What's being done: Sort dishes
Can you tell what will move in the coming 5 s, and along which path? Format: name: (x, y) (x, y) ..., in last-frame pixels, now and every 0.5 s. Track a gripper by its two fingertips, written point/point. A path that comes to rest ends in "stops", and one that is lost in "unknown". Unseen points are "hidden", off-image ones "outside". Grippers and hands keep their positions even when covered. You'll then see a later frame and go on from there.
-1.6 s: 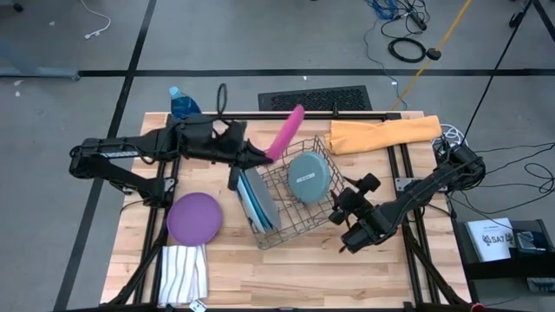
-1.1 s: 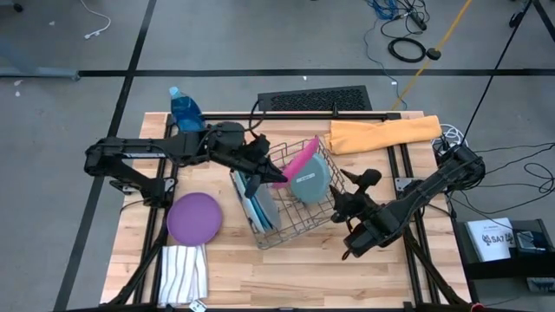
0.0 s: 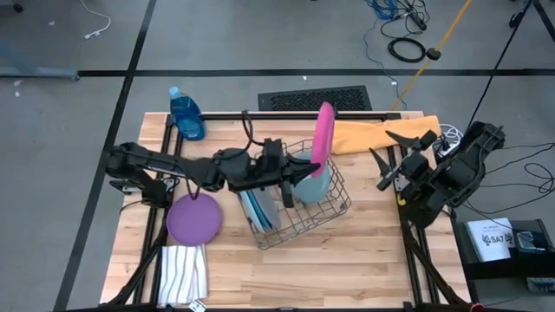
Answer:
pink plate: (323, 140) (310, 169) (298, 198) (286, 227) (294, 225) (301, 224) (314, 218) (324, 201) (324, 188) (322, 177) (308, 179)
robot's left gripper: (319, 163)/(319, 163) (312, 169)/(312, 169) (292, 244)/(292, 244) (272, 269)/(272, 269) (277, 266)/(277, 266) (281, 265)/(281, 265) (286, 259)/(286, 259) (297, 233)/(292, 250) (293, 209)/(293, 241) (260, 178)/(275, 205) (264, 185)/(277, 213)
robot's right gripper: (371, 148)/(386, 132) (361, 171)/(374, 152) (370, 225)/(363, 196) (362, 224)/(349, 194) (354, 227)/(333, 202) (348, 230)/(331, 212) (355, 227)/(354, 226) (364, 218)/(363, 217) (399, 203)/(399, 202) (353, 199)/(352, 198) (322, 181)/(322, 181)

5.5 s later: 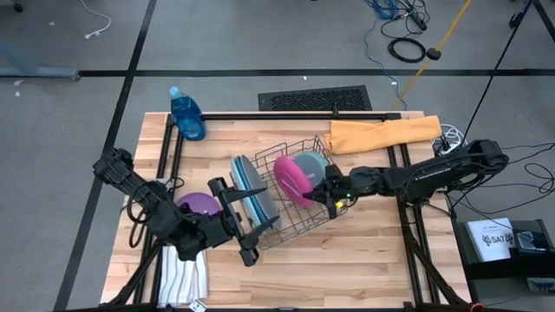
pink plate: (295, 182) (295, 180) (289, 181) (284, 182) (283, 181) (285, 176) (295, 171) (300, 168) stops
wire dish rack: (290, 191) (290, 189) (290, 188) (290, 188) (290, 188) (289, 186) (288, 181) stops
small teal plate: (309, 178) (309, 175) (308, 174) (308, 173) (308, 173) (308, 171) (308, 167) stops
robot's left gripper: (267, 189)/(280, 216) (269, 190)/(281, 217) (269, 191)/(281, 217) (270, 190)/(282, 216) (273, 182)/(286, 206) (274, 183)/(287, 207) (274, 182)/(287, 206) (246, 197)/(262, 217) (255, 254)/(259, 273) (204, 233)/(216, 240) (215, 229)/(224, 239)
robot's right gripper: (303, 194)/(303, 194) (299, 189)/(299, 189) (299, 193)/(301, 188) (293, 194)/(295, 183) (284, 197)/(284, 184) (283, 175)/(286, 164) (304, 159)/(308, 149) (299, 167)/(303, 153) (321, 160)/(325, 146) (320, 171)/(322, 157) (319, 171)/(321, 157)

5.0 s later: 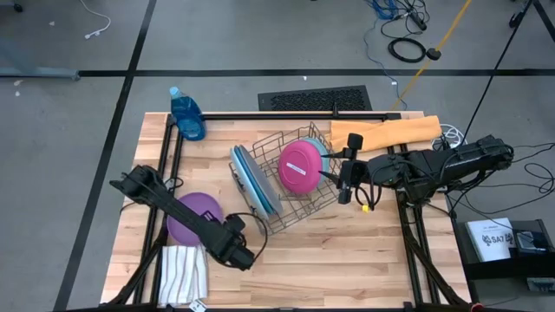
purple plate: (194, 219) (194, 219) (194, 218) (193, 217) (225, 211) (264, 189) (303, 167) (332, 170) (355, 190) (374, 204) (378, 197)
robot's left gripper: (215, 229)/(224, 239) (206, 232)/(217, 242) (210, 235)/(215, 241) (209, 235)/(209, 235) (236, 235)/(236, 235) (249, 217)/(249, 217) (309, 196)/(309, 196) (329, 262)/(329, 262) (348, 255)/(348, 255) (344, 260)/(344, 260) (352, 251)/(352, 251)
robot's right gripper: (319, 171)/(321, 157) (319, 171)/(322, 157) (319, 174)/(321, 160) (319, 174)/(321, 160) (319, 174)/(321, 160) (321, 174)/(323, 160) (330, 174)/(332, 159) (400, 189)/(389, 170) (392, 206)/(378, 189) (404, 213)/(388, 195) (412, 216)/(395, 199)

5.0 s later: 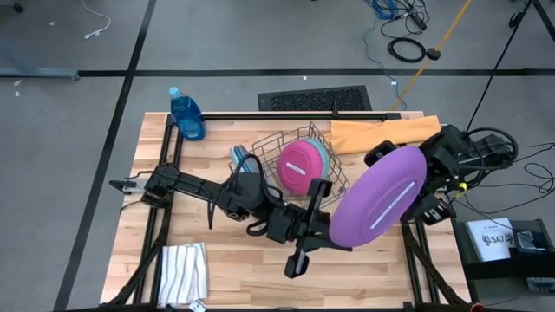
purple plate: (378, 197) (395, 204) (372, 185) (337, 159) (304, 153) (285, 170) (285, 170) (285, 169) (285, 172) (282, 174) (277, 176)
robot's left gripper: (352, 251)/(352, 251) (356, 240)/(355, 242) (344, 239)/(345, 261) (295, 230)/(306, 252) (284, 214)/(296, 230) (275, 215)/(288, 230) stops
robot's right gripper: (412, 216)/(395, 199) (410, 214)/(407, 212) (419, 225)/(416, 223) (358, 187)/(357, 184) (314, 172)/(314, 170) (292, 183)/(292, 182) (289, 184)/(289, 183) (288, 186)/(289, 185) (288, 188)/(288, 187) (285, 191)/(286, 189) (283, 192)/(286, 187)

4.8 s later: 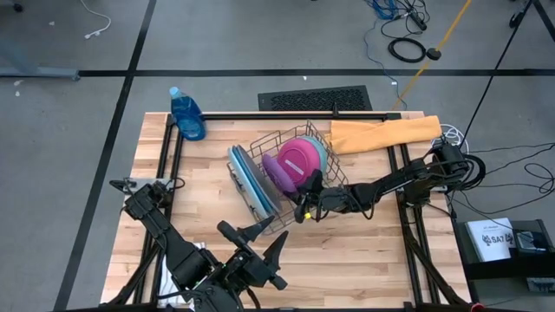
pink plate: (298, 166) (298, 166) (298, 166) (297, 158) (295, 151) (293, 144) stops
purple plate: (279, 176) (273, 176) (273, 176) (275, 166) (277, 156) (279, 146) (269, 149) (265, 151) (265, 151) (266, 146) (276, 141)
wire dish rack: (285, 177) (285, 177) (285, 177) (283, 169) (281, 162) (279, 154) stops
small teal plate: (306, 161) (306, 161) (306, 161) (304, 155) (302, 148) (300, 141) stops
robot's right gripper: (283, 191)/(285, 187) (281, 192)/(285, 184) (279, 192)/(283, 183) (274, 192)/(274, 191) (274, 175)/(274, 175) (290, 165)/(290, 165) (285, 167)/(285, 167) (274, 171)/(274, 171) (261, 154)/(261, 154) (257, 143)/(257, 143) (273, 132)/(273, 132)

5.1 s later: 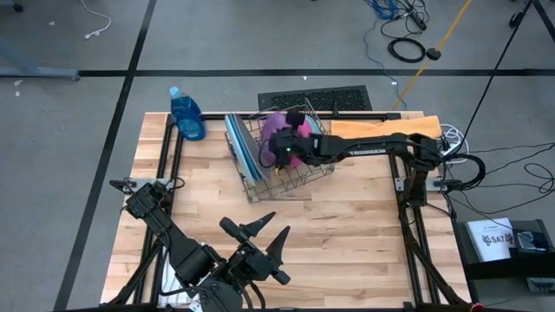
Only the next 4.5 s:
robot's left gripper: (276, 211)/(289, 225) (276, 212)/(289, 226) (278, 215)/(291, 229) (309, 214)/(309, 215) (302, 210)/(302, 210) (249, 189)/(249, 189) (215, 181)/(215, 181) (211, 185)/(211, 185) (213, 186)/(213, 186) (211, 178)/(211, 178)
robot's right gripper: (276, 130)/(276, 130) (277, 131)/(277, 131) (284, 129)/(284, 129) (346, 196)/(346, 196) (340, 202)/(340, 202) (341, 209)/(341, 209) (346, 203)/(346, 203) (351, 195)/(351, 195) stops

